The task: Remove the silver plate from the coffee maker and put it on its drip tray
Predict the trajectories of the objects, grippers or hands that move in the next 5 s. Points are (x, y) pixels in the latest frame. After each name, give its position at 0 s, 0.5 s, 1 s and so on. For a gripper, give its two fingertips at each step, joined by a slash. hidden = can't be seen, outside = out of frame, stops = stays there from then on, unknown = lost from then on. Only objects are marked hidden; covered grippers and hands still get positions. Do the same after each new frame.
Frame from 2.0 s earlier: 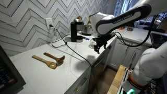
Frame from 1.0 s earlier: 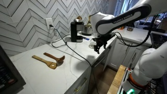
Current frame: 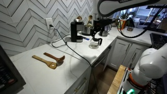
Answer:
gripper: (101, 36)/(94, 39) (100, 32)/(93, 35) (100, 12)/(93, 13) (99, 12)/(92, 13) (99, 14)/(92, 15) (95, 19)/(89, 19) (92, 20)/(85, 18) (91, 19)/(85, 17) (91, 19)/(85, 17) (88, 21)/(83, 18) (86, 23)/(82, 20)

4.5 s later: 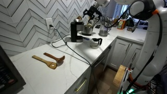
small silver plate: (78, 20) (78, 20) (78, 20) (78, 20) (81, 19) (88, 18) (93, 21) (94, 22) (97, 26) (95, 30) (92, 33)
gripper: (88, 21)/(83, 18) (86, 23)/(82, 20) (84, 22)/(83, 22) (83, 21)/(83, 21) (84, 17)/(84, 17) (92, 18)/(92, 18) (98, 20)/(98, 20) (99, 22)/(99, 21) (102, 26)/(102, 26) (99, 31)/(99, 31) (95, 34)/(95, 34)

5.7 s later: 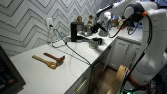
small silver plate: (87, 34) (84, 34) (82, 34) (81, 35) (81, 35) (80, 36) stops
gripper: (91, 34)/(91, 34) (88, 35)/(88, 34) (87, 35)/(86, 35) (85, 35)/(85, 35) (85, 36)/(85, 36) (84, 36)/(84, 36) (83, 37)/(83, 36) (84, 37)/(82, 35) (88, 34)/(84, 31) (93, 31)/(88, 28) (98, 27)/(93, 24)

